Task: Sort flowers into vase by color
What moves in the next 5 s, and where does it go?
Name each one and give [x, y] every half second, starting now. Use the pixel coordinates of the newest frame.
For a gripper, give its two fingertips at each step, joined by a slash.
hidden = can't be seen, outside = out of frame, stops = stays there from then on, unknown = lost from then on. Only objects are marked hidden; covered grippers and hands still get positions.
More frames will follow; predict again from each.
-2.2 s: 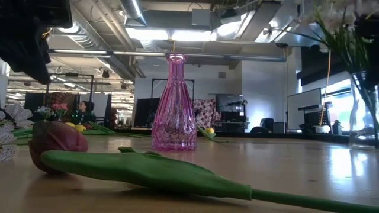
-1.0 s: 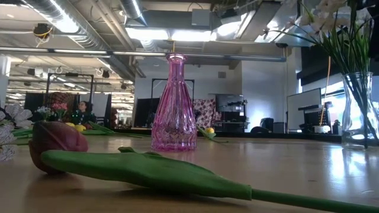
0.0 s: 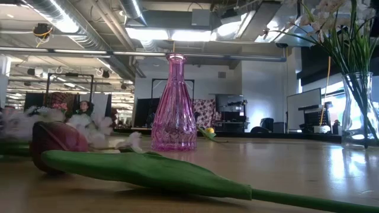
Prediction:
white blossom bunch: [62, 131] hidden hidden hidden hidden hidden hidden hidden [364, 18] [363, 25] [361, 38]
robot's right gripper: [378, 24]/[371, 40] outside outside outside outside outside outside outside outside outside outside

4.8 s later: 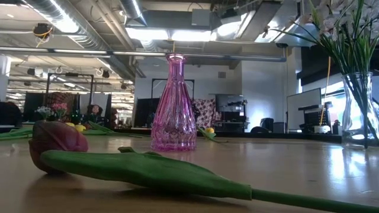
white blossom bunch: [362, 33] [359, 47] [355, 44] [335, 46] stops
clear glass vase: [361, 110] [361, 110] [362, 110] [342, 109] [344, 109] [347, 109] stops
red tulip: [148, 169] [148, 169] [148, 169] [148, 169] [148, 169] [148, 169] [149, 169] [160, 167] [185, 160] [187, 156] [187, 156]
robot's left gripper: outside outside outside outside outside outside [170, 57]/[165, 38] [187, 167]/[185, 170] [215, 104]/[214, 101] outside outside
robot's right gripper: outside outside outside [348, 10]/[337, 18] outside outside outside outside outside outside/[238, 18] [256, 123]/[248, 128]

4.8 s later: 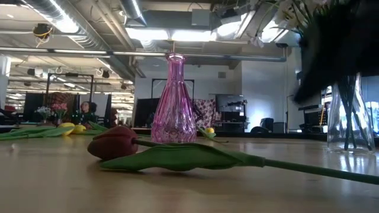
red tulip: [187, 156] [187, 156] [187, 161] hidden [172, 20] [161, 28] [167, 37] [171, 44] [165, 43] stops
robot's left gripper: outside outside outside outside outside outside outside outside [56, 56]/[62, 56] [61, 84]/[66, 87] [16, 121]/[23, 125]
robot's right gripper: [312, 84]/[281, 104] [165, 135]/[179, 134] [187, 195]/[189, 189] outside outside outside outside outside outside outside outside

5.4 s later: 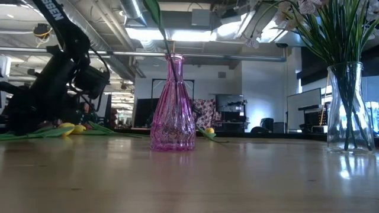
red tulip: [28, 132] hidden hidden hidden hidden [175, 33] [178, 39] stops
yellow tulip: [44, 133] [52, 133] [60, 134] [69, 134] stops
robot's left gripper: [9, 134]/[16, 137] [55, 117]/[55, 117] [122, 2]/[122, 2] outside outside outside outside outside [106, 67]/[113, 66] [89, 109]/[96, 108] [93, 123]/[99, 122]

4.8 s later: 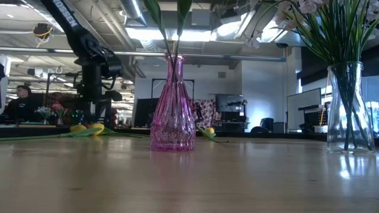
red tulip: [105, 130] [105, 130] [119, 109] [137, 77] hidden hidden [171, 20] [178, 30] [177, 31] [177, 33] [173, 36]
yellow tulip: [69, 134] [69, 134] [65, 132] [59, 130] [54, 131] [51, 131] stops
robot's left gripper: [89, 120]/[95, 118] [97, 131]/[103, 129] [112, 127]/[113, 127] [143, 33]/[143, 33] outside outside outside outside outside outside outside

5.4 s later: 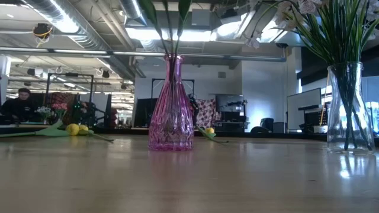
red tulip: [169, 38] [166, 38] [169, 39] [179, 38] stops
yellow tulip: [51, 131] [51, 131] [51, 131] [51, 131] [51, 131] [51, 132] [95, 75] hidden hidden hidden hidden
robot's left gripper: outside outside outside [87, 59]/[97, 57] [64, 117]/[77, 120] [67, 131]/[71, 133] [111, 73]/[112, 73] outside outside outside outside

